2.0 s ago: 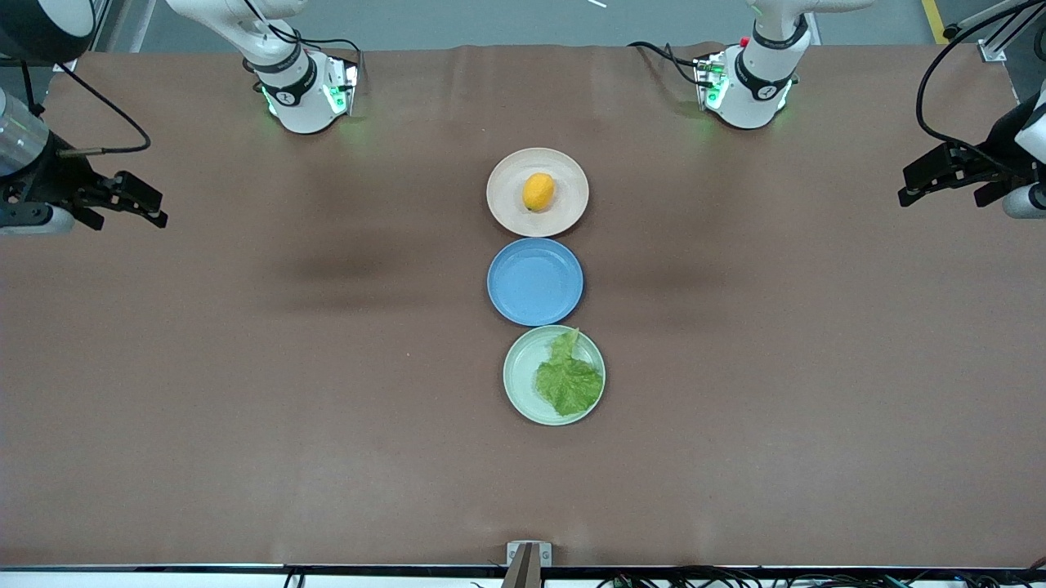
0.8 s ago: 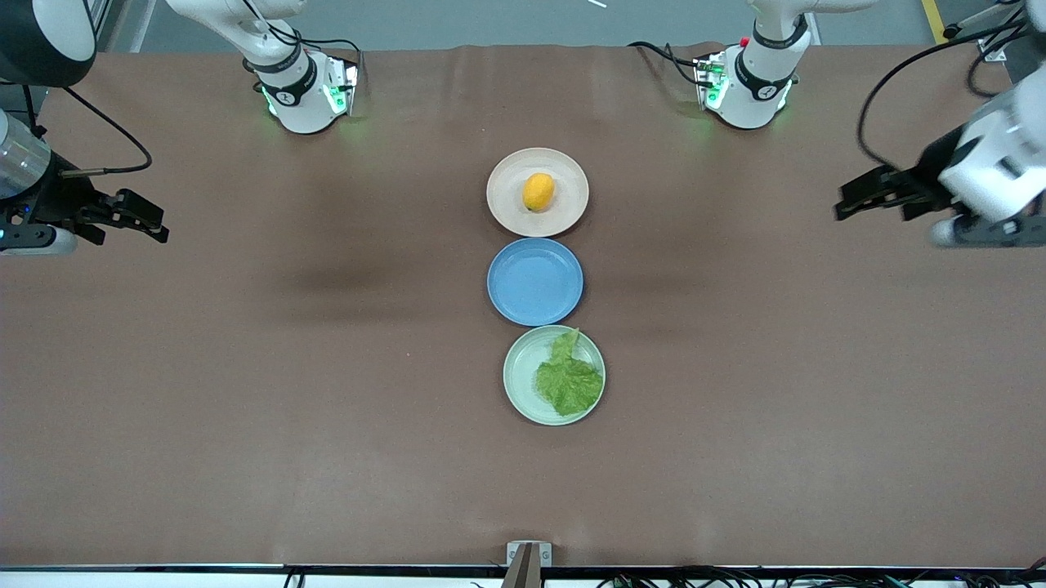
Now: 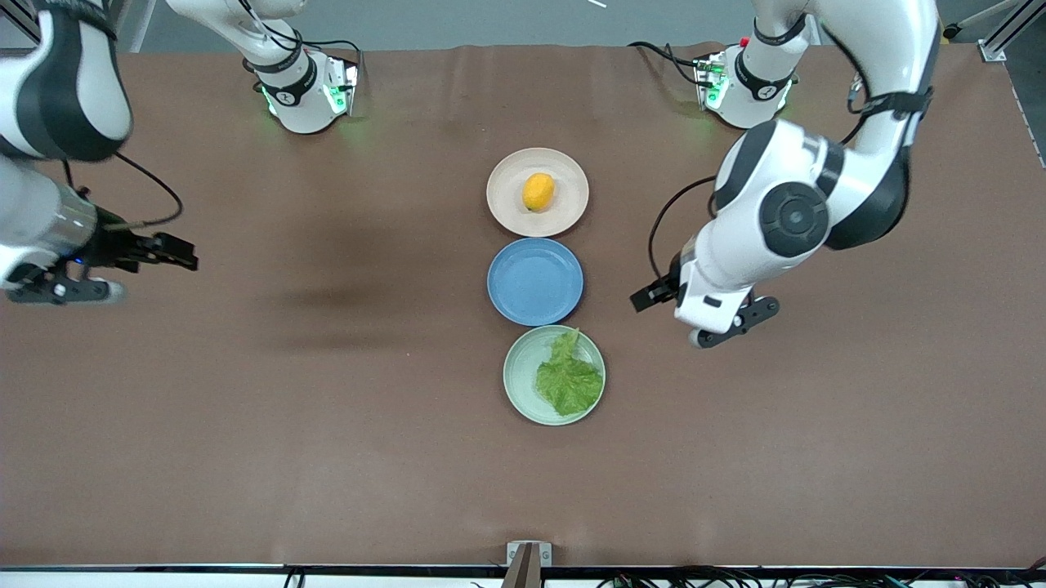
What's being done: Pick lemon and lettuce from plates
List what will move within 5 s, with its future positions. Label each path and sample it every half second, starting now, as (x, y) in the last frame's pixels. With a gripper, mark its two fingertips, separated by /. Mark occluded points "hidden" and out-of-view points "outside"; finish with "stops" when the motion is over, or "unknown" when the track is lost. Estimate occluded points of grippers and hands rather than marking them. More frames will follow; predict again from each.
yellow lemon: (538, 191) (538, 191) (538, 191) (538, 191) (538, 191) (538, 191) (532, 194) (488, 216) (369, 268) (276, 310) (285, 315)
green lettuce leaf: (567, 377) (567, 377) (567, 377) (567, 377) (567, 377) (567, 378) (574, 383) (610, 385) (673, 351) (725, 324) (728, 329)
robot's left gripper: (643, 301)/(688, 279) (587, 352)/(617, 319) (565, 378)/(589, 345) (563, 379)/(585, 351) (569, 378)/(582, 361) (574, 372)/(575, 370) (567, 384)/(568, 383) (622, 387)/(622, 386) (706, 337)/(707, 337) (730, 323)/(731, 322) (735, 329)/(736, 328)
robot's right gripper: (138, 266)/(193, 264) (253, 257)/(298, 268) (399, 207)/(440, 225) (496, 183)/(533, 199) (516, 189)/(552, 203) (520, 192)/(555, 206) (526, 196)/(549, 205) (474, 215)/(501, 225) (319, 283)/(347, 287) (262, 316)/(290, 315) (277, 324)/(304, 323)

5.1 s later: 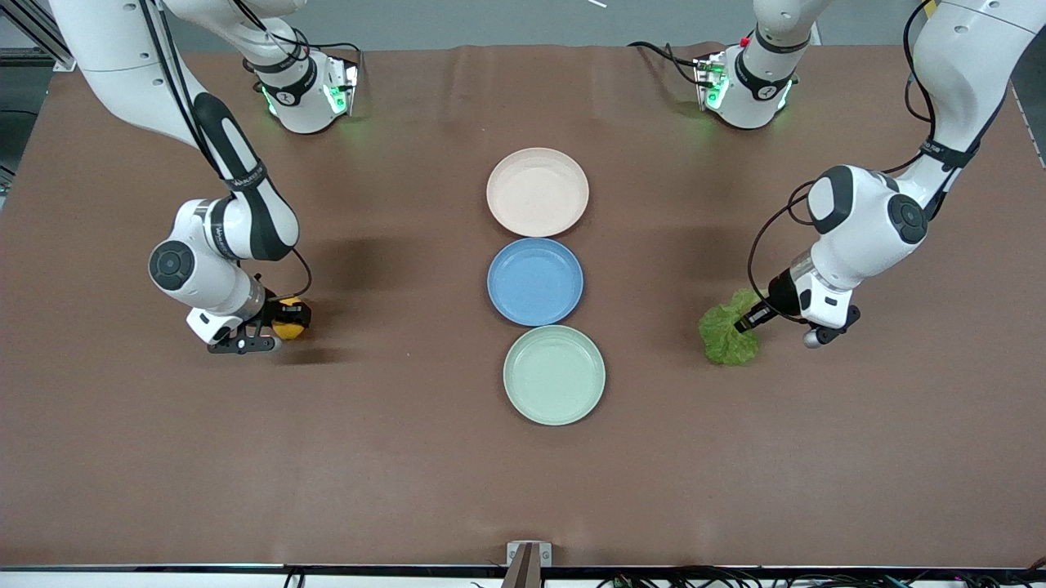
green lettuce leaf: (729, 330) (745, 331) stops
robot's left gripper: (740, 330)/(741, 329) (762, 330)/(765, 329) (787, 340)/(822, 332) (843, 327)/(893, 318) (869, 328)/(920, 319) (911, 317)/(964, 310) (896, 292)/(957, 286) (906, 250)/(971, 244) (914, 227)/(979, 222) (913, 220)/(977, 216) (912, 230)/(975, 226)
robot's right gripper: (277, 325)/(304, 323) (269, 327)/(308, 324) (217, 334)/(265, 329) (140, 329)/(197, 325) (123, 320)/(182, 316) (107, 284)/(167, 281) (115, 243)/(173, 239) (103, 224)/(162, 221) (92, 223)/(152, 221) stops

